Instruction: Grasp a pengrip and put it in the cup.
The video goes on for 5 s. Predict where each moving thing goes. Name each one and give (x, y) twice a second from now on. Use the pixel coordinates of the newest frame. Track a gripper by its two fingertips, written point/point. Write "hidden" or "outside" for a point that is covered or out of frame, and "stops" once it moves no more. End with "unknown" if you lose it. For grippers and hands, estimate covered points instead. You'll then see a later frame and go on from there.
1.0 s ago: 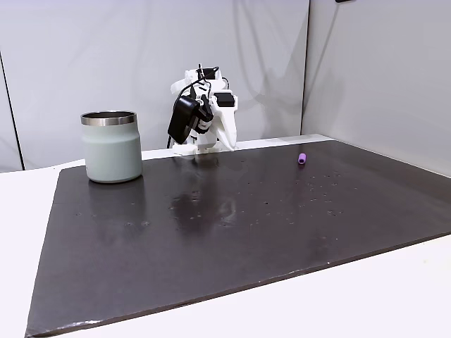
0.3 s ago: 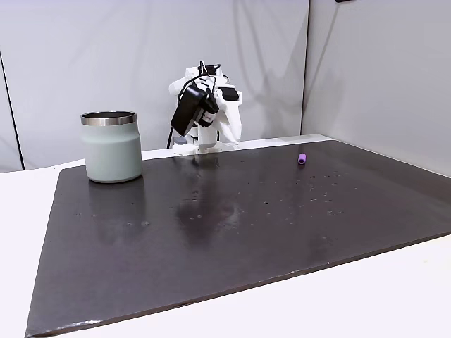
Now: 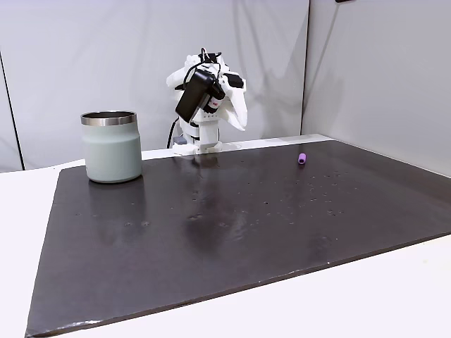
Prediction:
purple pen grip: (302, 158) (302, 158) (302, 158) (302, 158) (302, 158) (302, 158) (302, 158) (294, 146) (287, 133) (226, 109) (156, 94)
white robot gripper: (242, 130)/(245, 130) (252, 132)/(255, 134) (259, 149)/(262, 149) (273, 151)/(277, 150) (285, 153)/(291, 152) (289, 157)/(302, 157) (293, 162)/(314, 163) (288, 149)/(303, 150) (282, 137)/(293, 136) (224, 112)/(226, 112) (156, 95)/(153, 96)

